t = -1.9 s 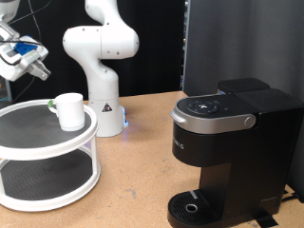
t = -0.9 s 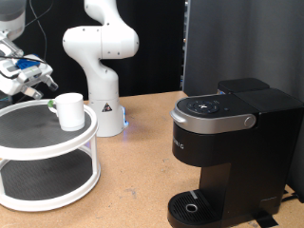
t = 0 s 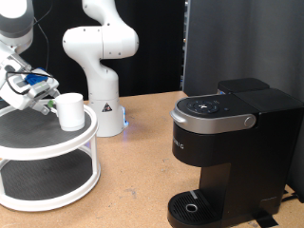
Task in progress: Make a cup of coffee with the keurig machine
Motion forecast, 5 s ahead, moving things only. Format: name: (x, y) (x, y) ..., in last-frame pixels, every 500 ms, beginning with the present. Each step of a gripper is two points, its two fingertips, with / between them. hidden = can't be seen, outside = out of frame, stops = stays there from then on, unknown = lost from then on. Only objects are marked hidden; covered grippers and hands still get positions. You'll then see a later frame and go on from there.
white mug: (69, 112) (69, 112) (70, 111) (71, 103) (71, 92) (80, 98) (100, 108) (126, 113) (135, 115) (134, 126) (134, 140)
robot gripper: (47, 111)/(60, 99) (50, 110)/(57, 102) (53, 109)/(56, 103) (55, 103)/(57, 98) (55, 93)/(57, 88) (62, 98)/(64, 93) (82, 106)/(85, 102) (107, 110)/(111, 106) (116, 112)/(120, 108) (115, 122)/(119, 118) (116, 136)/(119, 131)

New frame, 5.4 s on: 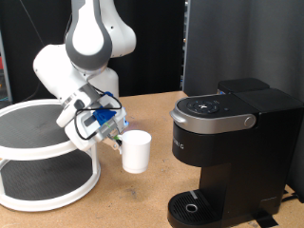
white mug: (135, 151) (136, 158) (143, 161) (151, 166) (161, 169) (172, 168) (183, 166) (190, 171) (192, 179) (188, 189) (187, 191)
robot gripper: (117, 147)/(121, 142) (119, 154)/(122, 150) (126, 157)/(129, 153) (134, 162)/(137, 158) (144, 165)/(147, 161) (154, 164)/(157, 160) (165, 162)/(169, 158) (172, 166)/(175, 162) (174, 174)/(178, 170) (171, 183)/(175, 179) (166, 184)/(171, 171)

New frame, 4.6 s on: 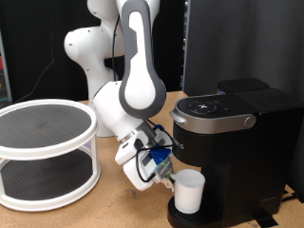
robot gripper: (171, 185)/(174, 181) (165, 184)/(171, 169) (158, 176)/(166, 155) (152, 162)/(159, 141) (149, 146)/(155, 124) (152, 126)/(155, 103) (160, 101)/(160, 79) (164, 79)/(164, 60) (177, 67)/(173, 57) (192, 62)/(182, 57) (189, 62)/(169, 54)

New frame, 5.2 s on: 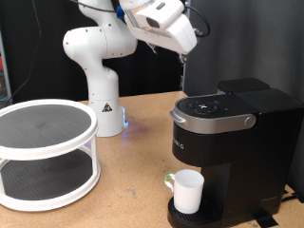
robot gripper: (183, 62)/(159, 54) (177, 73)/(147, 63) (174, 72)/(142, 61) (196, 65)/(164, 58) (209, 67)/(179, 58) (211, 65)/(181, 54) (215, 65)/(186, 52) (222, 69)/(192, 56) (221, 79)/(194, 65) (214, 90)/(199, 82) (207, 100)/(200, 97)

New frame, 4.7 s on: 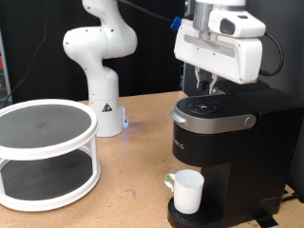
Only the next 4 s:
robot gripper: (211, 94)/(203, 90) (204, 104)/(199, 102) (203, 107)/(197, 105) (201, 109)/(196, 107) (199, 111)/(194, 108) (198, 111)/(193, 108) (197, 110)/(192, 108) (199, 109)/(193, 107) (200, 108)/(194, 106)

